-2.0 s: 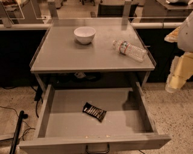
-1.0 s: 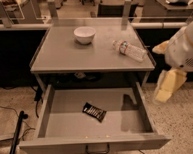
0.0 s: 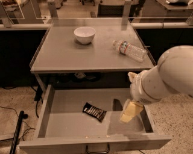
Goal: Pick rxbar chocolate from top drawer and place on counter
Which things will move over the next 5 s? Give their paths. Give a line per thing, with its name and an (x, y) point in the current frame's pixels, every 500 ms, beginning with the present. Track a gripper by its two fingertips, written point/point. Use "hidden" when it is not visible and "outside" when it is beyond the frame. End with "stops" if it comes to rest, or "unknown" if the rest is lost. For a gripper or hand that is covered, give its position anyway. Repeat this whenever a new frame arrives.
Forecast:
robot gripper with yellow fingers: (122, 121)/(129, 74) (122, 120)/(130, 73) (114, 119)/(122, 75) (104, 119)/(116, 80) (95, 119)/(112, 87) (93, 122)/(111, 91) (93, 122)/(110, 91) (89, 130)/(104, 99) (87, 135)/(101, 105) (88, 130)/(100, 106) (89, 122)/(96, 108)

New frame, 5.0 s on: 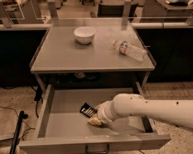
black rxbar chocolate bar: (91, 114) (91, 115) (91, 115) (92, 113) (93, 107) (95, 101) (97, 91) (102, 77) (103, 72) (98, 64) (94, 57)
robot gripper with yellow fingers: (89, 122)/(96, 108) (89, 120)/(94, 109) (90, 120)/(94, 109) (91, 119)/(95, 107) (93, 113)/(97, 102) (95, 107)/(99, 96) (97, 98)/(101, 86) (102, 85)/(106, 72) (103, 80)/(108, 67) (99, 71)/(103, 58) (96, 62)/(99, 51)

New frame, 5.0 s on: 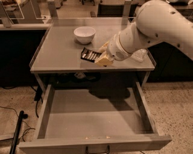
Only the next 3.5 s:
black rxbar chocolate bar: (94, 57) (94, 54) (93, 51) (93, 51) (93, 51) (93, 51) (92, 52) (92, 55)
robot gripper with yellow fingers: (96, 62)/(99, 51) (95, 59)/(98, 49) (94, 55)/(97, 46) (94, 55)/(97, 46) (94, 54)/(97, 45) (94, 55)/(98, 45) (93, 56)/(97, 45) (93, 58)/(97, 46)

